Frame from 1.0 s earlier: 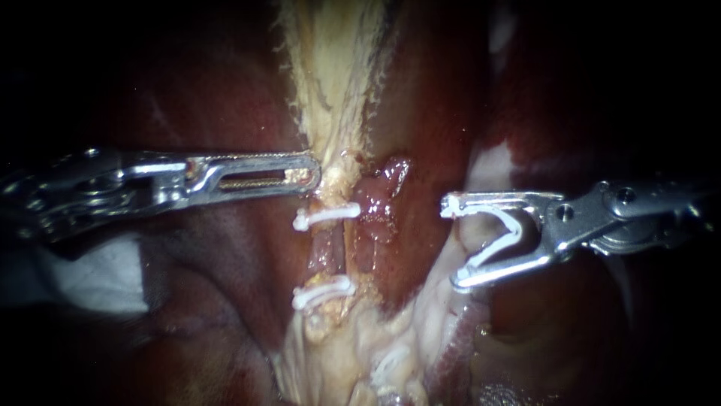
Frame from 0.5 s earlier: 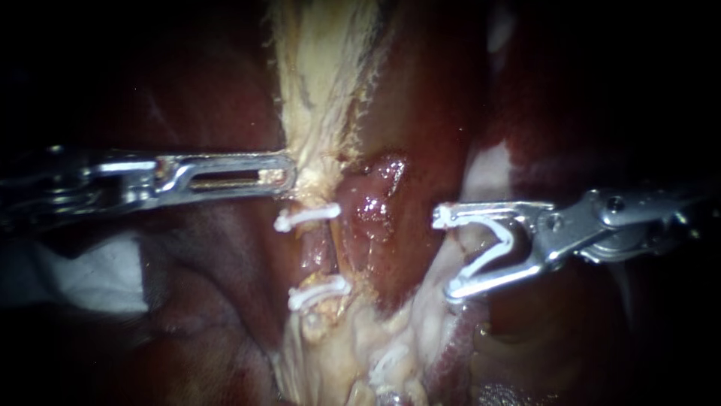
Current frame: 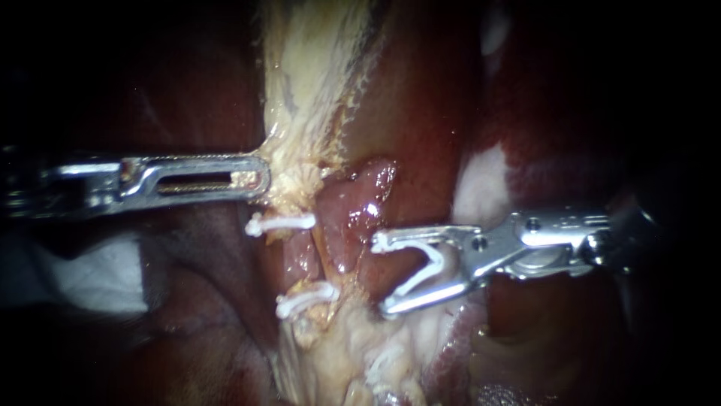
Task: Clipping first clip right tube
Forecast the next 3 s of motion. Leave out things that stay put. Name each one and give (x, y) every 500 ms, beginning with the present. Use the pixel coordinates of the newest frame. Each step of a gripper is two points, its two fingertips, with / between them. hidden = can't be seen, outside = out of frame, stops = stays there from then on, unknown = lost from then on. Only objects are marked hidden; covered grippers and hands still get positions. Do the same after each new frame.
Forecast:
white surgical clip: (410, 270) (368, 268) (349, 270) (333, 281) (327, 298) (318, 291) (318, 282)
white surgical clip: (308, 300) (305, 305) (302, 308) (300, 311) stops
right gripper: (373, 239)/(382, 311) (334, 241)/(342, 305) (321, 244)/(320, 305) (300, 256)/(307, 315) (291, 276)/(304, 332) (281, 289)/(286, 311) (280, 284)/(283, 297)

